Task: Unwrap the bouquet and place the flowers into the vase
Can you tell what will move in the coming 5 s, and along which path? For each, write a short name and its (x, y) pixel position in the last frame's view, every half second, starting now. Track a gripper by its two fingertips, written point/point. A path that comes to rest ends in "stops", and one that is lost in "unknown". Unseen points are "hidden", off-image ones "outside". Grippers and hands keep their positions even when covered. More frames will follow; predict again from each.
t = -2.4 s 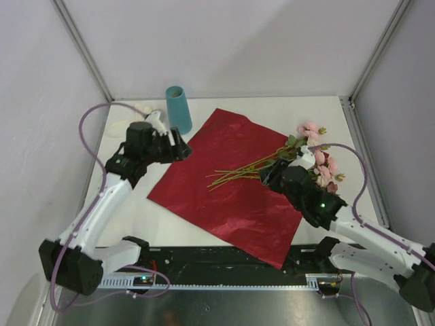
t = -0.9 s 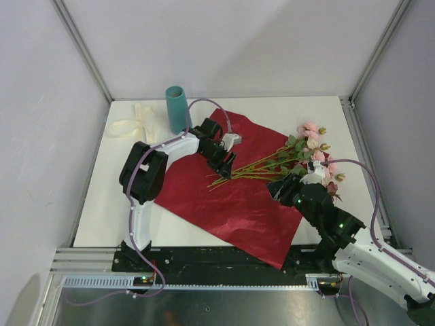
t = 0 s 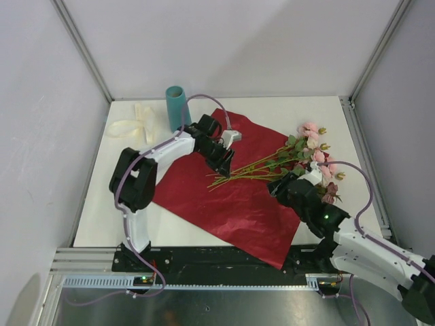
robot's left gripper: (224, 172)/(229, 177) (186, 153)/(204, 162) (174, 161)/(196, 169) (175, 160)/(197, 168) (175, 160)/(197, 168) (174, 160)/(196, 168) (182, 164)/(203, 172) stops
robot's right gripper: (269, 184)/(276, 189) (282, 176)/(286, 183) (291, 173)/(293, 180) (294, 174)/(294, 175) (294, 172)/(294, 172) (293, 169)/(293, 169) (290, 174)/(293, 180) (280, 173)/(281, 178) (270, 171)/(271, 176) (273, 172)/(273, 172) (271, 160)/(271, 160)

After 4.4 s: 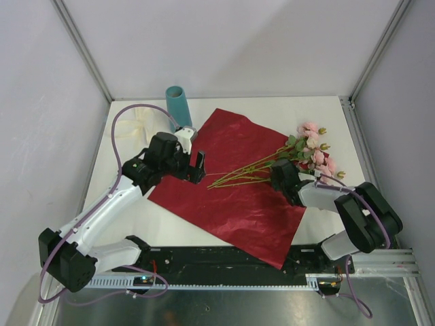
cream rose with thin stem: (273, 173) (273, 172) (270, 171) (269, 173) (270, 174) (270, 174) (270, 174) (271, 171) (272, 169) (271, 165) (269, 161)
leafy pink flower stem with bud: (292, 173) (292, 170) (285, 164) (285, 171) (286, 171) (286, 171) (287, 171) (286, 172) (287, 171) (286, 169) (284, 172)
pale pink rose: (267, 164) (266, 164) (259, 163) (259, 163) (259, 163) (259, 163) (259, 163) (258, 163) (258, 163) (257, 163) (250, 162)
robot's left gripper: (184, 165)/(204, 173) (183, 165)/(203, 173) (183, 165)/(203, 173) (196, 163)/(213, 166) (211, 180)/(223, 180) (217, 181)/(221, 181) (208, 159)/(218, 160) (220, 177)/(224, 177) (223, 192)/(227, 193) (212, 194)/(219, 196) (206, 164)/(217, 167)
robot's right gripper: (273, 171)/(273, 174) (272, 162)/(272, 162) (268, 153)/(268, 153) (268, 167)/(268, 167) (265, 165)/(265, 165) (265, 164)/(265, 164) (267, 166)/(267, 166) (266, 162)/(266, 162) (269, 160)/(269, 160) (266, 157)/(266, 157) (262, 159)/(262, 159)

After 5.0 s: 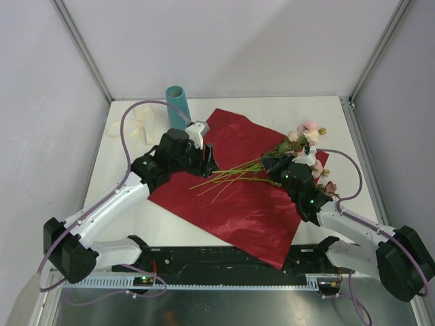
cream rose with thin stem: (268, 161) (272, 154) (276, 146) (271, 141) (257, 148) (254, 152) (250, 141) (195, 68) (165, 30) (168, 31) (171, 39)
leafy pink flower stem with bud: (284, 173) (285, 178) (283, 182) (281, 187) stops
robot's left gripper: (207, 164)/(218, 167) (209, 175)/(220, 179) (191, 162)/(212, 167) (198, 147)/(214, 157) (236, 165)/(243, 174) (243, 173)/(244, 174) (240, 162)/(240, 162) (193, 92)/(193, 92) (163, 36)/(163, 36) (170, 56)/(170, 56) (170, 66)/(170, 66)
robot's right gripper: (263, 158)/(263, 158) (266, 151)/(266, 151) (271, 140)/(271, 140) (261, 139)/(261, 139) (246, 151)/(246, 151) (240, 155)/(240, 155) (240, 152)/(251, 152) (249, 158)/(262, 155) stops

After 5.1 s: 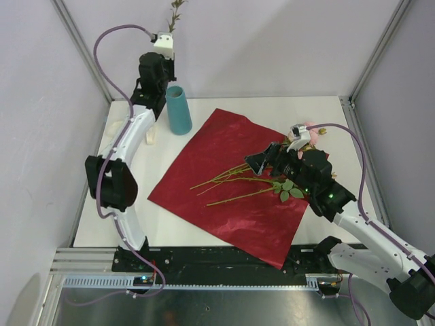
cream rose with thin stem: (171, 41) (161, 33) (172, 41) (171, 53) (169, 65) stops
leafy pink flower stem with bud: (281, 187) (281, 187) (281, 187) (281, 187) (281, 187) (281, 187) (281, 187) (281, 187) (281, 184) (279, 171) (261, 153)
robot's left gripper: (167, 61)/(167, 61) (160, 50)/(160, 50) (169, 61)/(169, 61) (174, 86)/(181, 86) (158, 99)/(181, 100) (152, 116)/(175, 118) (168, 156)/(188, 159) (169, 159)/(188, 162) (170, 160)/(190, 163) (177, 160)/(194, 162) (206, 157)/(217, 163)
robot's right gripper: (246, 157)/(263, 156) (245, 157)/(262, 156) (245, 157)/(262, 156) (247, 156)/(264, 156) (255, 159)/(270, 169) (258, 166)/(269, 179) (267, 181)/(271, 189) (268, 186)/(271, 194) (269, 187)/(270, 190) (274, 178)/(274, 178) (250, 161)/(250, 161)

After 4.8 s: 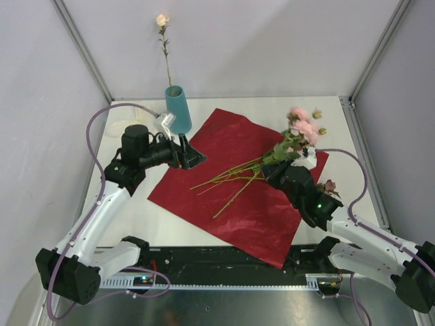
leafy pink flower stem with bud: (273, 158) (237, 144) (233, 147) (225, 140) (195, 91) (176, 60) (158, 28) (162, 32) (172, 48) (169, 60) (172, 60)
robot's left gripper: (192, 153)/(206, 157) (222, 164)/(231, 172) (228, 160)/(233, 164) (233, 157)/(233, 157) (195, 97)/(195, 97) (146, 24)/(146, 24) (154, 27)/(154, 27) (158, 15)/(158, 15) (174, 51)/(174, 51) (161, 75)/(182, 76) (146, 87)/(171, 87)
robot's right gripper: (262, 166)/(262, 166) (230, 164)/(230, 164) (222, 174)/(222, 174) (220, 176)/(225, 172) (233, 173)/(246, 165) (239, 166)/(253, 160) (240, 165)/(254, 159) (239, 165)/(253, 160) (240, 165)/(254, 159) (245, 165)/(259, 161) (257, 163)/(270, 172)

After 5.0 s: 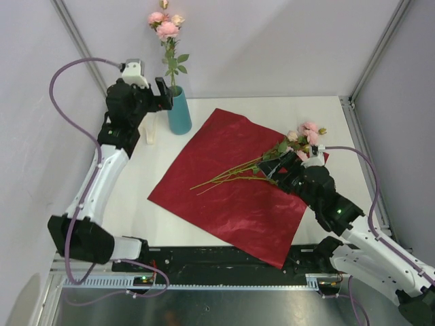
leafy pink flower stem with bud: (277, 153) (277, 153) (277, 153) (277, 153) (277, 153) (277, 153) (277, 152) (277, 152) (277, 150) (279, 148) (280, 138)
robot's left gripper: (147, 91)/(171, 90) (177, 147)/(195, 150) (175, 155)/(194, 157) (175, 155)/(194, 157) (176, 155)/(194, 157) (176, 155)/(194, 158) (176, 155)/(194, 158) (177, 155)/(195, 158) (177, 155)/(195, 158) (176, 155)/(194, 157) (191, 147)/(205, 150)
robot's right gripper: (259, 163)/(271, 173) (268, 174)/(277, 185) (274, 163)/(278, 169) (275, 159)/(278, 164) (275, 161)/(277, 164) (275, 161)/(275, 162) (275, 159)/(276, 161) (274, 160)/(276, 163) (276, 159)/(276, 159) (282, 147)/(282, 147) (284, 134)/(284, 134)

